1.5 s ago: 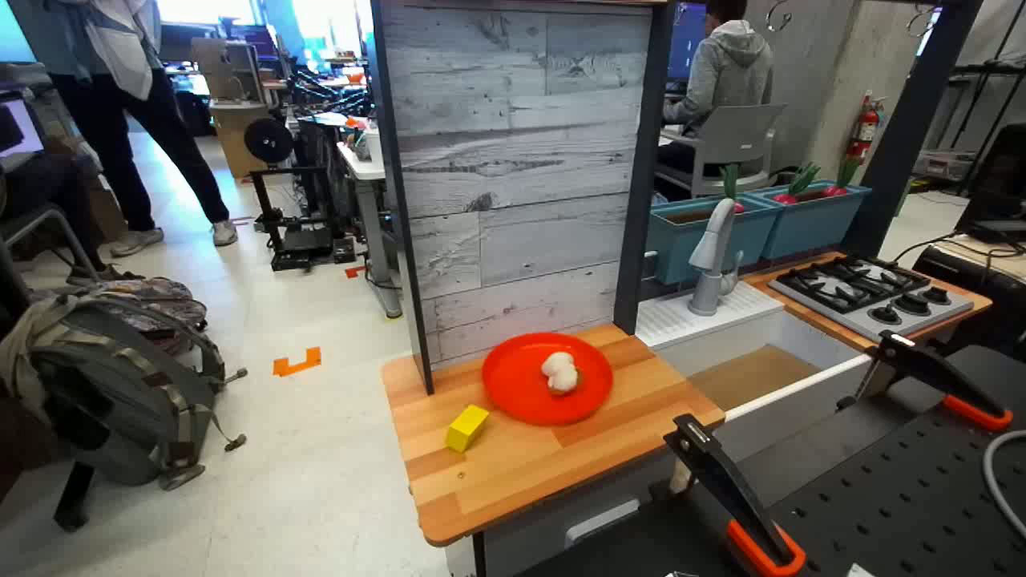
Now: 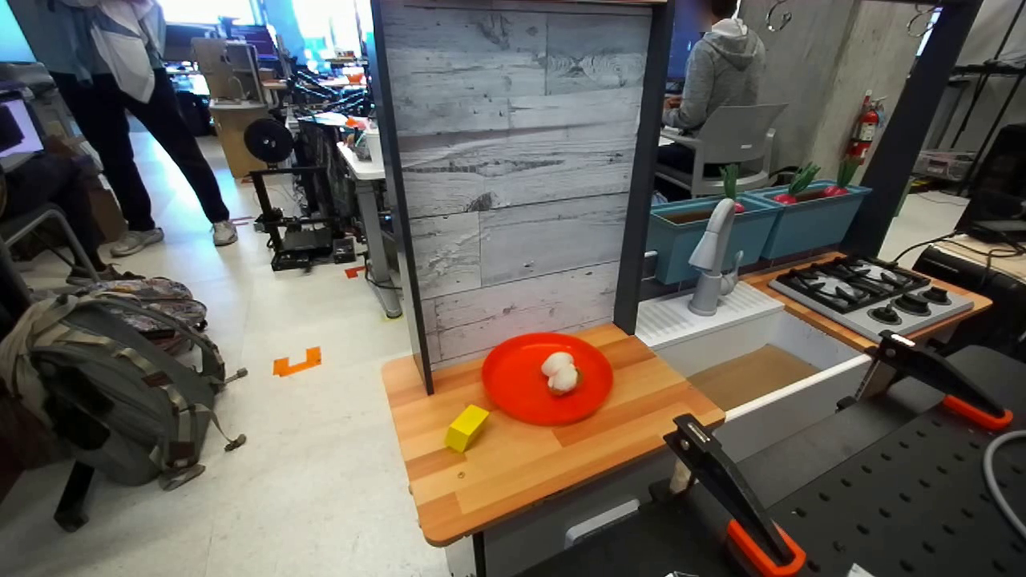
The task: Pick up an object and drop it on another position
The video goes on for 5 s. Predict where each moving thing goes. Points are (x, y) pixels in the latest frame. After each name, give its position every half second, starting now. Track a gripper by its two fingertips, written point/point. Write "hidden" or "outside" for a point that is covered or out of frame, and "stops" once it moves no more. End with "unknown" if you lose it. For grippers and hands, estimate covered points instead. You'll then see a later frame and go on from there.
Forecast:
gripper: outside (642, 96)/(521, 70) (584, 239)/(489, 237) (535, 339)/(453, 344) (511, 397)/(432, 411) (511, 426)/(438, 453) (503, 405)/(435, 437) (510, 392)/(447, 426) (508, 408)/(447, 445) (492, 422)/(460, 443) (480, 427)/(448, 449)

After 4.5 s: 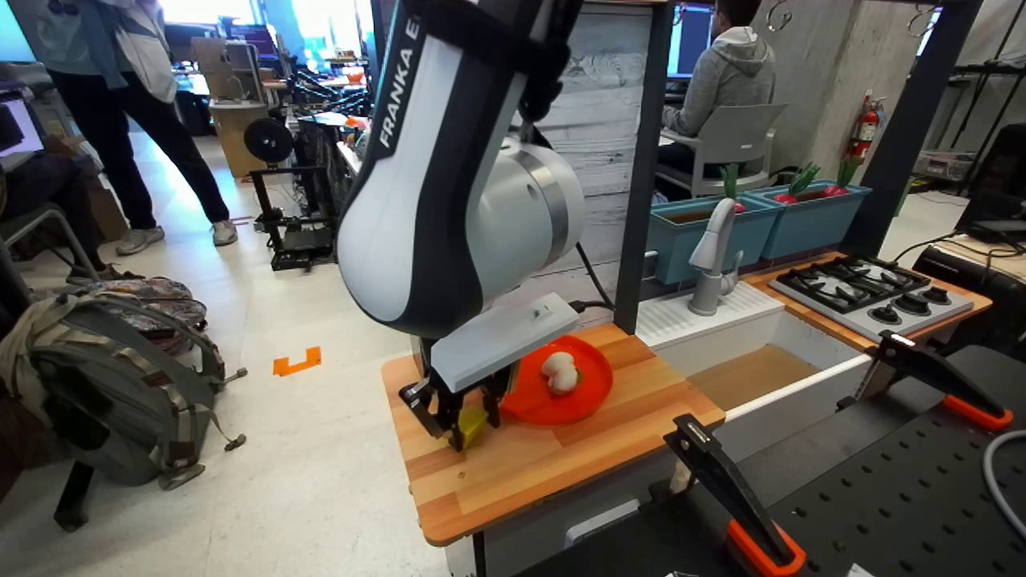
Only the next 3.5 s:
yellow block: (470, 428) (456, 428) (459, 373) (546, 321) (637, 318) (682, 338) (677, 357) (666, 367)
gripper: (491, 423)/(460, 444) (479, 426)/(447, 448) (469, 370)/(434, 389) (571, 317)/(536, 327) (666, 322)/(632, 324) (704, 347)/(669, 346) (700, 367)/(665, 364) (683, 376)/(650, 373)

